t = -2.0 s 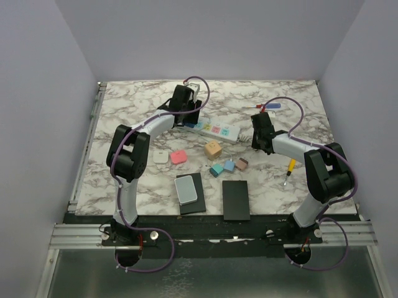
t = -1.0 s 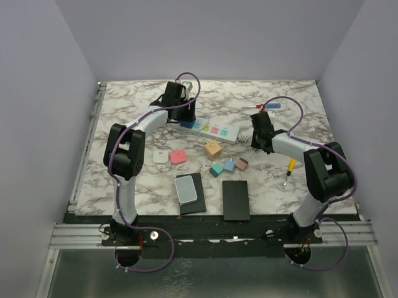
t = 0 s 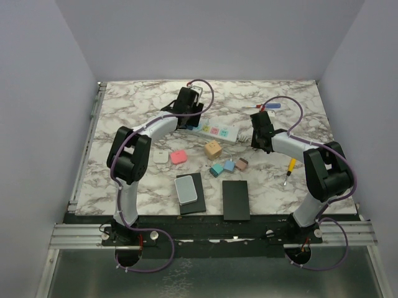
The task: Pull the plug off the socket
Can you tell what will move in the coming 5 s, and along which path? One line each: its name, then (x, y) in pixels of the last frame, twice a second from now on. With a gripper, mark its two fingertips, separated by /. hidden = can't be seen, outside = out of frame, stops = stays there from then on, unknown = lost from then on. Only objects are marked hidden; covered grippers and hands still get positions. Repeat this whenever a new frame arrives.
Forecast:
dark blue cube plug: (190, 122) (188, 123) (187, 122) (186, 121) (189, 122) (189, 122) (186, 121) (183, 120) stops
robot's right gripper: (257, 144)/(260, 144) (257, 144)/(260, 144) (257, 144)/(260, 144) (257, 144)/(260, 144) (257, 144)/(260, 144) (257, 144)/(260, 144) (256, 143)/(259, 143) (256, 143)/(259, 143) (255, 142)/(258, 143) (242, 137)/(256, 134) (224, 137)/(237, 129)

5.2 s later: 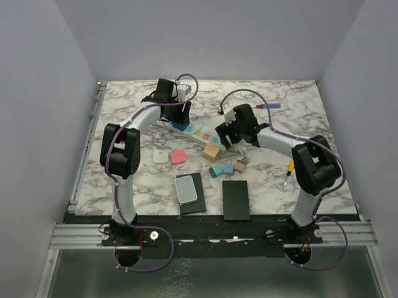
robot's right gripper: (221, 142)/(233, 133) (214, 147)/(225, 136) (215, 148)/(226, 135) (215, 145)/(225, 132) (214, 143)/(224, 129) (215, 141)/(225, 126) (213, 139)/(223, 123) (213, 141)/(222, 128) (213, 144)/(223, 132) stops

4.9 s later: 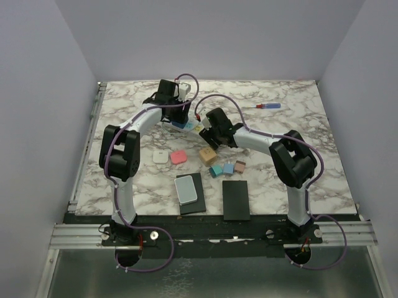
dark blue cube plug: (180, 120) (180, 119) (177, 119) (180, 119) (176, 118) (177, 118) (177, 118) (174, 117) (173, 115) (173, 114) hidden
robot's left gripper: (177, 117)/(187, 120) (176, 115)/(186, 119) (173, 116)/(183, 118) (175, 115)/(186, 119) (171, 115)/(182, 117) (170, 116)/(180, 117) (173, 114)/(184, 118) (169, 114)/(180, 115) (167, 111)/(178, 114) (169, 109)/(180, 112) (159, 103)/(171, 105)

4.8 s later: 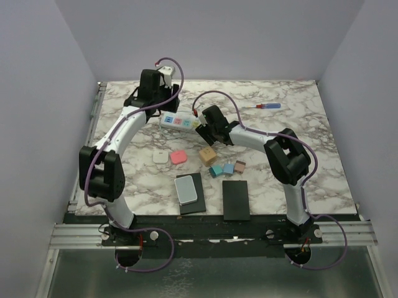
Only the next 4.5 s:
white power strip: (194, 125) (199, 126) (203, 127) stops
robot's left gripper: (166, 101)/(178, 104) (146, 125)/(158, 123) (137, 141)/(148, 136) (137, 145)/(148, 139) (139, 148)/(150, 142) (138, 149)/(152, 142) (136, 147)/(152, 138) (133, 132)/(152, 124) (117, 105)/(140, 97) (115, 127)/(138, 120)
robot's right gripper: (210, 139)/(220, 129) (217, 144)/(230, 134) (221, 138)/(238, 128) (223, 139)/(240, 130) (225, 140)/(242, 131) (229, 135)/(248, 129) (231, 135)/(250, 129) (257, 123)/(277, 125) (277, 110)/(299, 114) (278, 121)/(301, 123)

